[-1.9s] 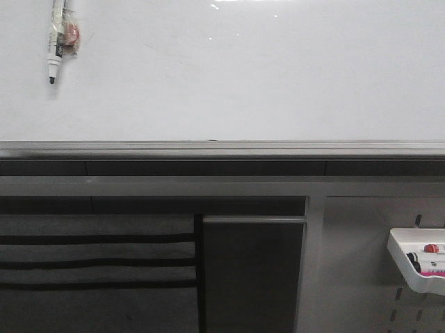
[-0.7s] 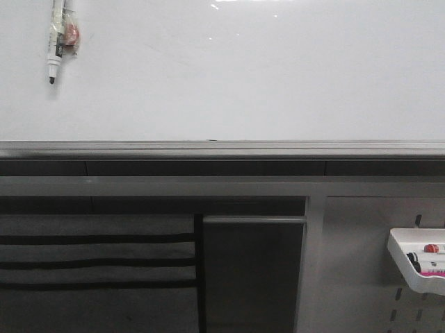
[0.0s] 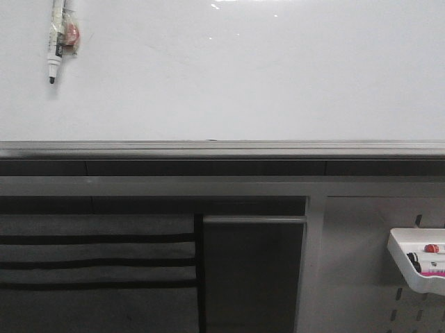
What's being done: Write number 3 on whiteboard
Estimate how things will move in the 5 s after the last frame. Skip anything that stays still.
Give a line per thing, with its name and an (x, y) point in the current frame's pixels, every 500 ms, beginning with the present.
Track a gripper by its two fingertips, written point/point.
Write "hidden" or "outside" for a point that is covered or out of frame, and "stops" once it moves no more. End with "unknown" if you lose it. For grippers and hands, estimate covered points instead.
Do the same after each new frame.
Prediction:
black whiteboard marker with taped red magnet: (59, 31) (59, 31) (59, 31) (59, 31) (59, 31) (59, 31) (59, 31) (59, 31) (59, 31) (67, 31) (127, 23)
left gripper: outside outside outside outside outside outside outside (72, 63)/(70, 33) (78, 68)/(87, 49) (68, 71)/(77, 46) (96, 74)/(106, 50)

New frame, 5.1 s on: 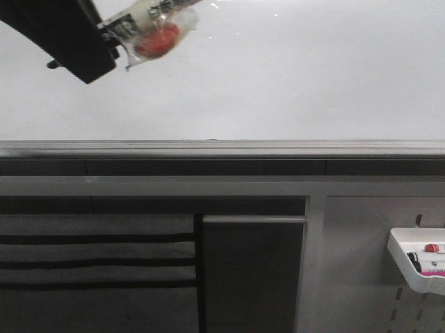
black whiteboard marker with taped red magnet: (139, 22) (196, 14) (197, 13) (197, 14) (197, 15) (197, 17) hidden (442, 21) (404, 1) (281, 8) (274, 37)
left gripper: (102, 74)/(111, 51) (147, 78)/(161, 53) (148, 78)/(162, 52) (148, 79)/(162, 53) (147, 81)/(163, 55) (147, 81)/(163, 56) outside outside outside outside outside
right gripper: outside (310, 6)/(327, 0) (227, 15)/(264, 12) (237, 11)/(264, 8) (246, 7)/(264, 4) (251, 6)/(265, 3) outside outside outside outside (276, 29)/(293, 33)

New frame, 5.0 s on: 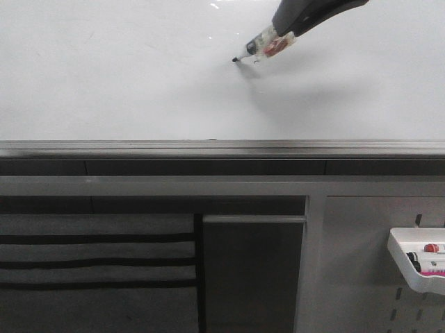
black whiteboard marker with taped red magnet: (274, 37) (268, 61) (266, 96) (266, 11) (268, 9) (270, 7) (273, 6) (273, 5) (274, 4) (274, 3) (120, 18)
left gripper: outside outside outside outside outside outside (196, 76)/(188, 15) (215, 69)/(212, 23) (235, 61)/(236, 30) (240, 58)/(243, 32) (109, 64)/(107, 20)
right gripper: (276, 29)/(293, 33) (270, 54)/(288, 57) (266, 87)/(284, 89) (283, 3)/(299, 3) (295, 3)/(309, 3) (307, 3)/(319, 2) (318, 3)/(330, 1) (319, 3)/(330, 1) (320, 3)/(331, 1) (318, 8)/(351, 0) outside

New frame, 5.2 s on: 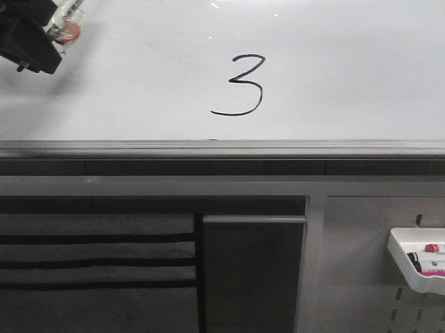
black whiteboard marker with taped red magnet: (58, 24) (46, 22) (54, 51) stops
left gripper: (56, 67)/(52, 15) (49, 62)/(55, 19) (59, 94)/(68, 56) (65, 94)/(67, 55) (60, 81)/(45, 39) outside outside outside outside outside outside

